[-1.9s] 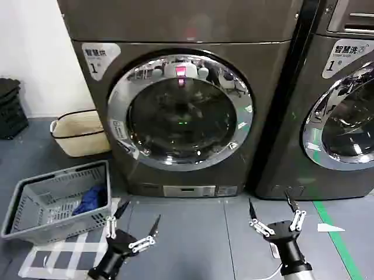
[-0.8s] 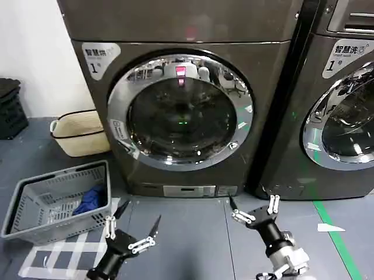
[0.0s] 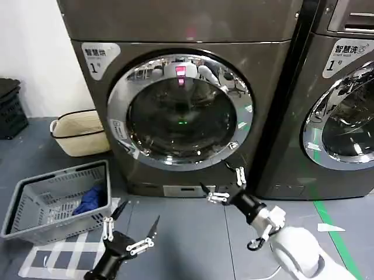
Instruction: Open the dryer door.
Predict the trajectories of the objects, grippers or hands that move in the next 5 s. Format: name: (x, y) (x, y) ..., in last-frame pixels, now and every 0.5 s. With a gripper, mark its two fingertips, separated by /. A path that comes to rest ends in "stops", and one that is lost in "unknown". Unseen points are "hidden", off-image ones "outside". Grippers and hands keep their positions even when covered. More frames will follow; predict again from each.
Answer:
round chrome-rimmed glass dryer door: (180, 113) (180, 113) (180, 113) (180, 113) (180, 113) (180, 113) (180, 113) (179, 115) (179, 117) (178, 123) (178, 133)
left gripper: (127, 200)/(160, 215) (126, 200)/(159, 215) (125, 200)/(158, 215) (124, 201)/(158, 215) (123, 201)/(158, 214) (124, 199)/(158, 214) (123, 198)/(157, 213) (106, 197)/(140, 209) (90, 196)/(124, 204) (61, 191)/(96, 196) (42, 176)/(77, 180)
right gripper: (200, 183)/(223, 160) (174, 167)/(199, 147) (152, 158)/(177, 138) (132, 151)/(159, 131) (121, 146)/(146, 127) (113, 143)/(137, 123) (106, 141)/(128, 120) (104, 150)/(126, 127) (103, 160)/(124, 134) (102, 175)/(125, 147) (111, 198)/(130, 165)

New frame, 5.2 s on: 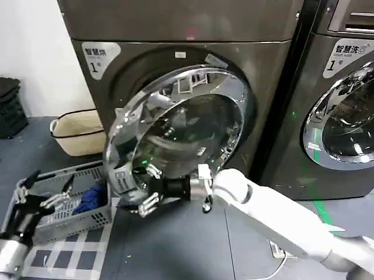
round chrome-rimmed glass dryer door: (178, 136) (185, 147) (189, 153) (201, 162) (225, 174) (250, 178) (284, 178) (307, 166) (316, 147) (323, 138) (324, 143)
left gripper: (40, 170)/(74, 174) (87, 150)/(116, 166) (129, 151)/(146, 177) (154, 154)/(168, 182) (175, 154)/(191, 183) (203, 154)/(217, 183) (231, 155)/(246, 183) (249, 153)/(266, 180) (262, 150)/(280, 176) (264, 149)/(282, 175) (250, 153)/(269, 179)
right gripper: (116, 206)/(131, 171) (134, 233)/(146, 189) (167, 231)/(175, 189) (238, 213)/(262, 186) (346, 216)/(373, 202) outside outside outside outside outside outside

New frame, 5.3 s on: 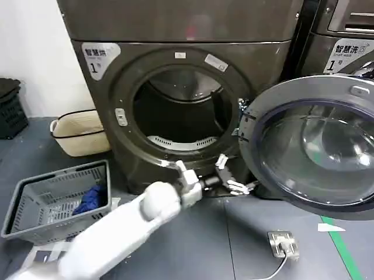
left gripper: (242, 155)/(261, 181) (188, 155)/(205, 171) (133, 155)/(150, 162) (95, 148)/(108, 147) (91, 144)/(103, 134) (83, 157)/(102, 144) (71, 168)/(93, 152) (58, 175)/(82, 158) (45, 182)/(70, 163) (42, 190)/(68, 170) (40, 195)/(68, 174)

